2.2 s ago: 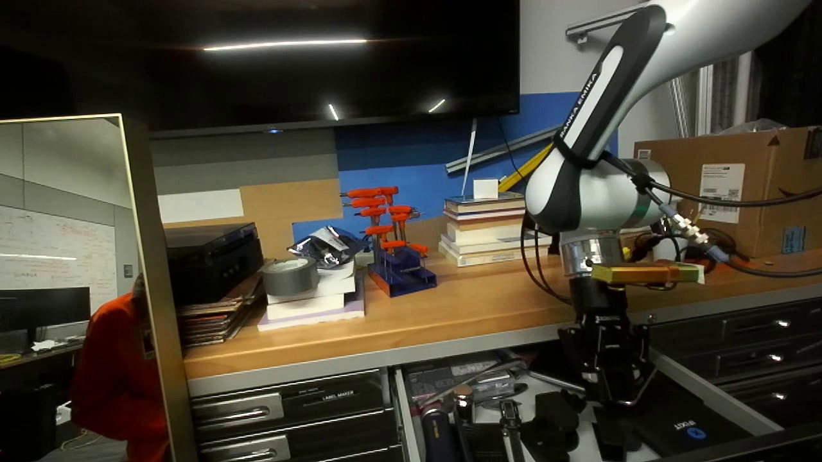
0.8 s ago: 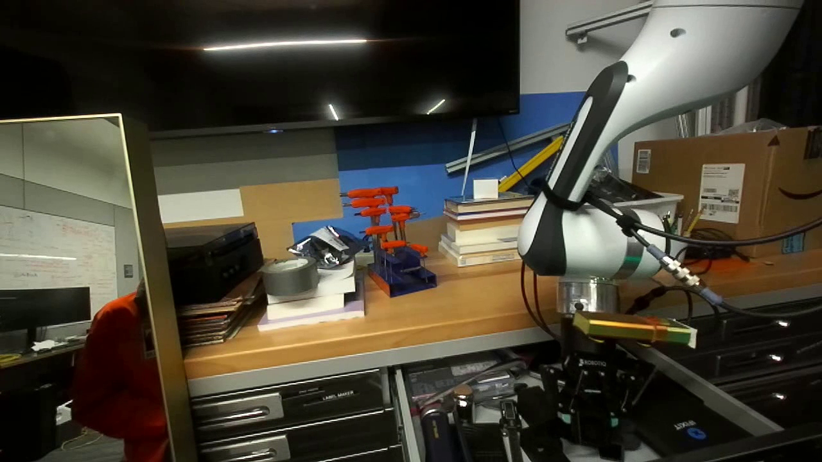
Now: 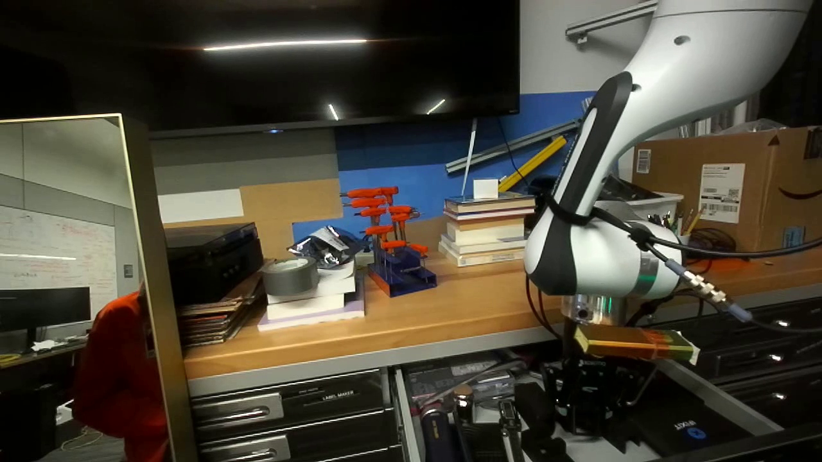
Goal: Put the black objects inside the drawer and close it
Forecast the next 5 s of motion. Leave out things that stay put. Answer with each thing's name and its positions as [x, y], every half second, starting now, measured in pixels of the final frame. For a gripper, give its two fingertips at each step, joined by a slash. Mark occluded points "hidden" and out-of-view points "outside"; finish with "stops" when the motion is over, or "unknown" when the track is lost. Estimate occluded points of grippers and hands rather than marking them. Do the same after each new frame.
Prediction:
black plastic piece: [582, 418] [579, 421] [579, 421] [579, 421] [579, 421] [579, 421] [579, 421] [579, 421] [579, 421] [572, 411] [556, 393]
black metal drawer: [577, 420] [577, 420] [577, 420] [577, 420] [577, 420] [577, 420] [577, 420] [577, 420] [577, 420] [570, 414] [554, 403]
gripper: [596, 430]/[568, 429] [606, 420]/[560, 418] [610, 405]/[554, 400] [633, 419]/[569, 405] [665, 432]/[599, 409] [689, 450]/[622, 421] [695, 453]/[628, 422] outside/[639, 431] outside/[642, 445] outside/[626, 436] [660, 446]/[607, 404]

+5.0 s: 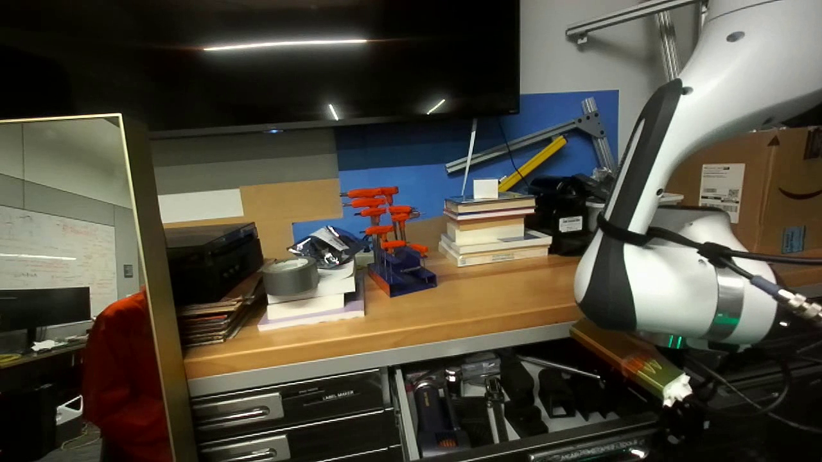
black plastic piece: [556, 393] [539, 377] [533, 371] [535, 372] [538, 376] [542, 380] [542, 380] [542, 380] [540, 378] [530, 368] hidden
black metal drawer: [554, 403] [536, 391] [531, 386] [532, 388] [536, 391] [539, 394] [539, 394] [539, 394] [538, 393] [527, 382] [516, 368]
gripper: [660, 446]/[607, 404] [627, 415]/[581, 376] [623, 413]/[576, 376] [640, 391]/[588, 358] [730, 415]/[664, 381] outside/[714, 434] outside outside outside outside/[589, 454] [593, 422]/[543, 407]

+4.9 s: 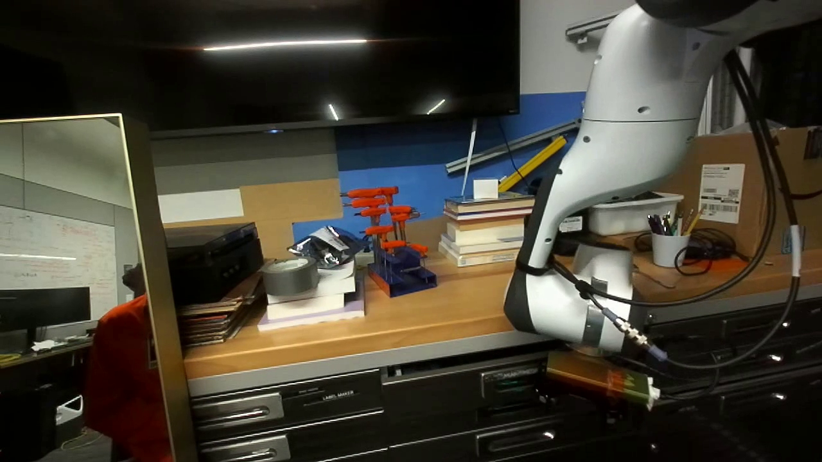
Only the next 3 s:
gripper: [600, 429]/[549, 414] [577, 409]/[531, 396] [632, 396]/[580, 388] [714, 366]/[652, 371] [725, 316]/[666, 330] [762, 256]/[710, 270] outside/[776, 238]

